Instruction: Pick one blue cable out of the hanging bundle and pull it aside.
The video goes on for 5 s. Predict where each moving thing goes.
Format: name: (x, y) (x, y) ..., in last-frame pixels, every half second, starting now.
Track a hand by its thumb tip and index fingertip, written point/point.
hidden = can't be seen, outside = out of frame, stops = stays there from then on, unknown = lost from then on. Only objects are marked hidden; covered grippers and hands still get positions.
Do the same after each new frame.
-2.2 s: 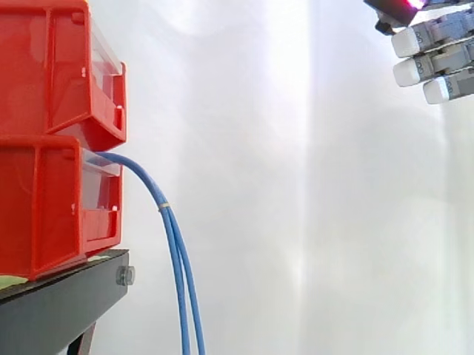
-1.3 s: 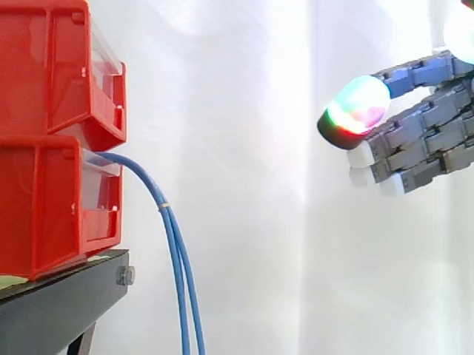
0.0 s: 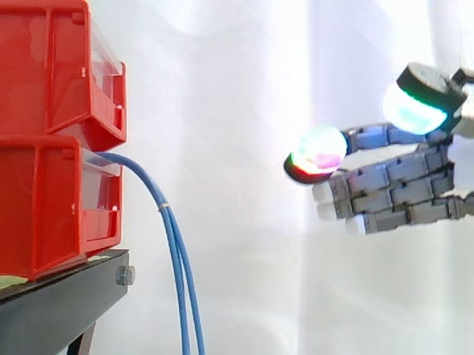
blue cable: (176, 232) (176, 232) (176, 232) (176, 232) (177, 232) (181, 231) (190, 228) (199, 225) (207, 221) (217, 220) (233, 210)
blue cable with yellow tie: (170, 235) (170, 235) (170, 235) (170, 235) (171, 235) (176, 234) (184, 231) (192, 228) (198, 225) (209, 223) (226, 212)
blue cable: (173, 234) (173, 234) (173, 234) (173, 234) (174, 234) (178, 232) (186, 229) (194, 226) (200, 224) (211, 222) (228, 210)
five-fingered robot hand: (398, 115)/(307, 161) (347, 191)/(255, 233) (296, 267)/(203, 305) (249, 314)/(152, 348) (221, 303)/(118, 343) (214, 268)/(116, 320) (211, 231)/(129, 285) (208, 194)/(142, 251) (204, 189)/(149, 229) (214, 201)/(162, 232) (230, 181)/(179, 227)

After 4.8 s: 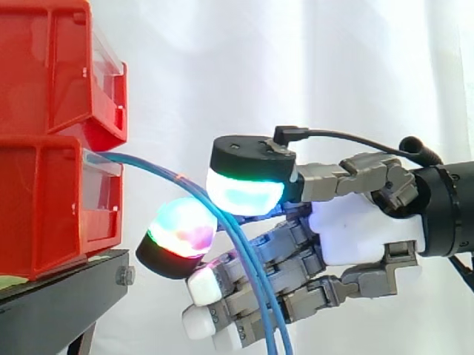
blue cable: (228, 217) (237, 198) (234, 176) (242, 181) (250, 182) (250, 171) (252, 168) (252, 173) (246, 175) (249, 177) (259, 170)
blue cable with yellow tie: (221, 218) (229, 200) (225, 179) (230, 181) (236, 181) (239, 172) (241, 169) (240, 174) (236, 176) (239, 176) (220, 197)
blue cable: (223, 217) (232, 199) (228, 178) (236, 181) (242, 182) (242, 172) (246, 169) (245, 174) (240, 176) (243, 176) (252, 171)
five-fingered robot hand: (226, 200)/(174, 233) (231, 157)/(183, 216) (220, 139)/(179, 191) (220, 153)/(186, 192) (224, 149)/(195, 196) (221, 132)/(197, 187) (221, 139)/(202, 182) (223, 139)/(202, 188) (223, 137)/(199, 191) (225, 147)/(203, 192) (238, 146)/(211, 184)

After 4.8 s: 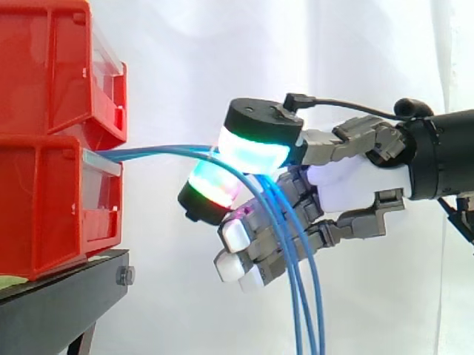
blue cable: (258, 170) (259, 169) (259, 169) (258, 166) (257, 163) (258, 161) (270, 157) (265, 151) (260, 153) (271, 162) (264, 158)
blue cable with yellow tie: (241, 178) (187, 226) stops
blue cable: (252, 172) (251, 169) (253, 169) (252, 162) (250, 155) (253, 155) (269, 155) (269, 149) (258, 148) (257, 153) (271, 160)
five-fingered robot hand: (236, 157)/(210, 185) (241, 129)/(213, 183) (233, 142)/(216, 183) (241, 137)/(220, 180) (249, 133)/(223, 178) (244, 135)/(225, 177) (256, 149)/(228, 171) (251, 132)/(231, 167) (244, 126)/(233, 170) (262, 145)/(231, 170) (255, 130)/(232, 171)

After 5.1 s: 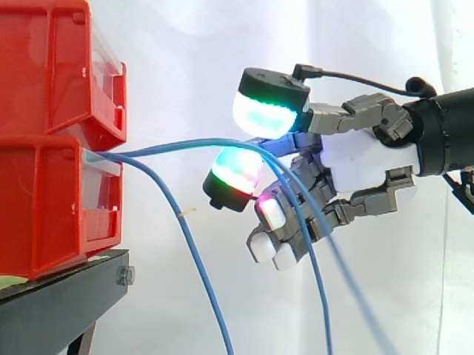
blue cable: (260, 155) (251, 155) (268, 171) (258, 199) (253, 214) (261, 208) (267, 181) (278, 185) (286, 175) (293, 168) (294, 175)
blue cable with yellow tie: (185, 229) (185, 229) (176, 233) stops
blue cable: (275, 162) (248, 164) (181, 229) stops
five-fingered robot hand: (249, 123)/(233, 172) (277, 166)/(234, 174) (253, 123)/(239, 186) (263, 167)/(247, 230) (272, 201)/(253, 255) (272, 203)/(251, 237) (267, 164)/(252, 209) (276, 172)/(259, 206) (276, 160)/(265, 195) (279, 152)/(273, 188) (285, 162)/(280, 197)

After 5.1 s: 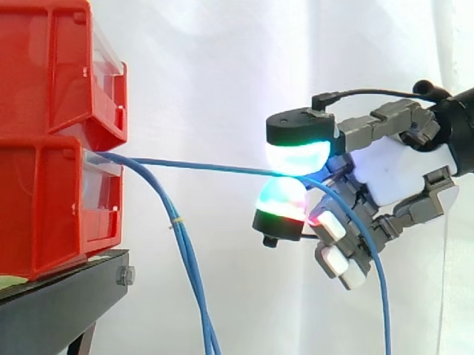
blue cable: (295, 177) (291, 201) (276, 230) (273, 236) (272, 237) (265, 234) (259, 237) (253, 244) (248, 248) stops
five-fingered robot hand: (286, 164)/(281, 199) (295, 192)/(293, 225) (315, 234)/(307, 270) (316, 243)/(306, 279) (313, 243)/(300, 279) (309, 243)/(291, 278) (318, 257)/(296, 291) (329, 278)/(305, 309) (344, 301)/(316, 330) (349, 308)/(321, 335) (351, 313)/(322, 339)

